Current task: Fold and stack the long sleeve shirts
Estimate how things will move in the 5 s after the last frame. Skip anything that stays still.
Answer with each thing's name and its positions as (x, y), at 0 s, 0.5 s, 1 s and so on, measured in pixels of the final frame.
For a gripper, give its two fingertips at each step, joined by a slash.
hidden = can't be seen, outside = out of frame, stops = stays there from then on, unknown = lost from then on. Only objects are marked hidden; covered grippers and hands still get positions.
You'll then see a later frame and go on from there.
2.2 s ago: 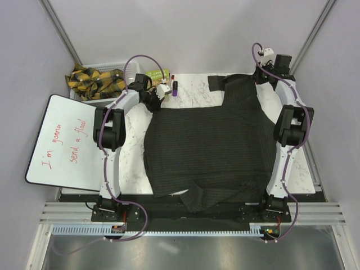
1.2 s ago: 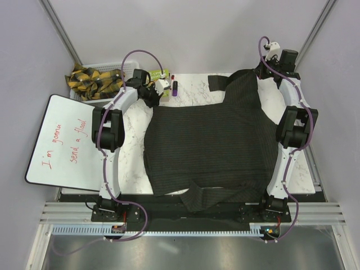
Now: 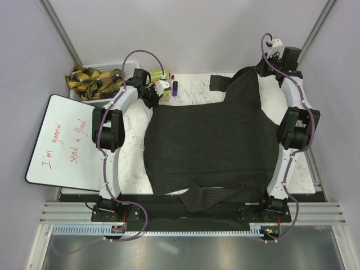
dark pinstriped long sleeve shirt: (213, 143) (214, 145) (215, 148) (216, 152) (217, 156) stops
robot's left gripper: (158, 106)/(158, 106) (156, 101)/(156, 101) (157, 114)/(157, 114) (155, 121)/(155, 121) (158, 135)/(158, 135) (156, 133)/(156, 133) (157, 142)/(157, 142) (156, 144)/(157, 149) (159, 125)/(164, 137) (152, 109)/(163, 121) (148, 107)/(160, 118)
robot's right gripper: (255, 68)/(255, 68) (265, 64)/(265, 64) (264, 85)/(264, 85) (270, 98)/(270, 98) (271, 119)/(271, 119) (278, 112)/(278, 112) (275, 122)/(275, 122) (265, 154)/(270, 143) (259, 105)/(269, 101) (236, 104)/(247, 101) (243, 103)/(243, 103)

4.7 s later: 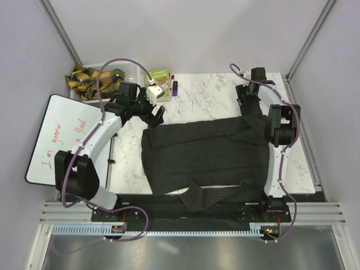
robot's left gripper: (152, 108)/(163, 121) (145, 98)/(157, 110) (172, 98)/(176, 120) (209, 120)/(207, 140) (225, 123)/(224, 136) (224, 130)/(223, 141) (223, 149)/(223, 149) (215, 195)/(215, 195) (223, 171)/(223, 171) (190, 145)/(190, 145) (174, 145)/(174, 145)
robot's right gripper: (240, 105)/(249, 102) (239, 99)/(239, 99) (238, 114)/(238, 114) (232, 134)/(232, 134) (231, 138)/(231, 138) (231, 138)/(231, 138) (234, 145)/(233, 125) (238, 131)/(240, 124) (240, 132)/(243, 128) (243, 134)/(247, 130) (244, 138)/(249, 134)

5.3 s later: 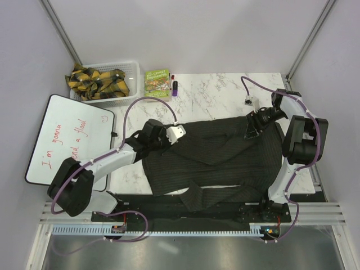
dark pinstriped long sleeve shirt: (215, 159) (215, 159) (212, 157) (206, 152) stops
robot's left gripper: (170, 144)/(170, 144) (152, 141)/(158, 148) (158, 145)/(162, 150) (150, 130)/(153, 132) (155, 113)/(161, 117) (158, 121)/(163, 124) (156, 120)/(162, 123) (158, 120)/(161, 122) (158, 121)/(162, 124) (160, 120)/(160, 120) (153, 122)/(153, 122)
robot's right gripper: (245, 138)/(249, 134) (251, 133)/(256, 128) (248, 138)/(252, 134) (244, 136)/(245, 135) (240, 133)/(244, 130) (239, 139)/(242, 136) (239, 141)/(241, 140) stops

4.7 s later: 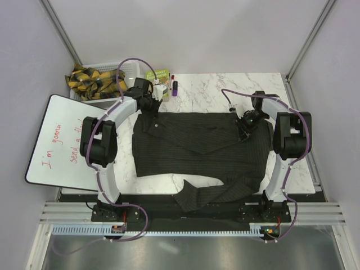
dark pinstriped long sleeve shirt: (205, 152) (205, 152) (205, 152) (205, 149) (206, 147) (206, 147) (206, 147) (206, 147) (206, 147) (205, 148) (208, 143)
robot's left gripper: (157, 117)/(157, 117) (150, 123)/(154, 125) (148, 133)/(152, 136) (146, 130)/(150, 132) (145, 130)/(152, 137) (144, 150)/(149, 157) (143, 158)/(146, 166) (144, 164)/(146, 171) (148, 167)/(148, 169) (143, 169)/(143, 169) (146, 152)/(146, 152)
robot's right gripper: (240, 141)/(241, 140) (238, 142)/(242, 139) (244, 136)/(248, 133) (243, 132)/(245, 130) (259, 144)/(263, 137) (254, 179)/(255, 173) (255, 174)/(255, 173) (255, 172)/(255, 172) (255, 171)/(255, 171) (257, 170)/(257, 170) (259, 149)/(259, 149)

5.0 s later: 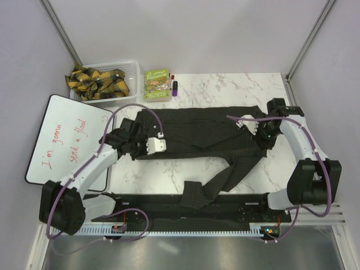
robot's left gripper: (146, 152)/(146, 152) (151, 130)/(151, 130) (147, 134)/(147, 134) (147, 136)/(147, 136) (145, 137)/(145, 137) (146, 132)/(146, 132) (147, 133)/(147, 133) (144, 120)/(146, 127) (148, 129)/(150, 133) (146, 145)/(147, 148) (155, 136)/(158, 150)
robot's right gripper: (259, 149)/(259, 149) (255, 132)/(255, 132) (251, 131)/(251, 131) (249, 131)/(249, 131) (249, 136)/(249, 136) (251, 137)/(251, 137) (253, 139)/(253, 139) (250, 131)/(253, 127) (242, 136)/(244, 133) (243, 146)/(245, 143) (233, 149)/(235, 139)

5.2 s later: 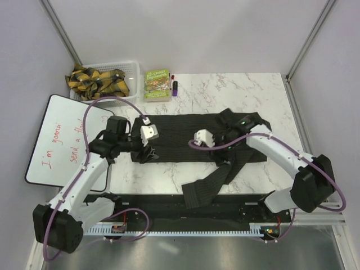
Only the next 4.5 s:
dark pinstriped long sleeve shirt: (206, 147) (206, 147) (206, 147) (205, 143) (207, 133) (208, 129) (207, 129) (203, 135) stops
robot's left gripper: (153, 142)/(158, 155) (129, 132)/(141, 138) (127, 132)/(141, 137) (133, 127)/(145, 134) (136, 125)/(147, 133) (137, 128)/(147, 137) (137, 129)/(148, 138) (134, 129)/(145, 136) (133, 128)/(144, 134) (129, 129)/(141, 133)
robot's right gripper: (217, 165)/(217, 155) (198, 187)/(197, 177) (189, 191)/(188, 183) (189, 164)/(189, 164) (213, 82)/(213, 82) (222, 62)/(222, 62) (220, 65)/(220, 65) (196, 96)/(196, 96) (178, 115)/(178, 115) (162, 136)/(168, 129)

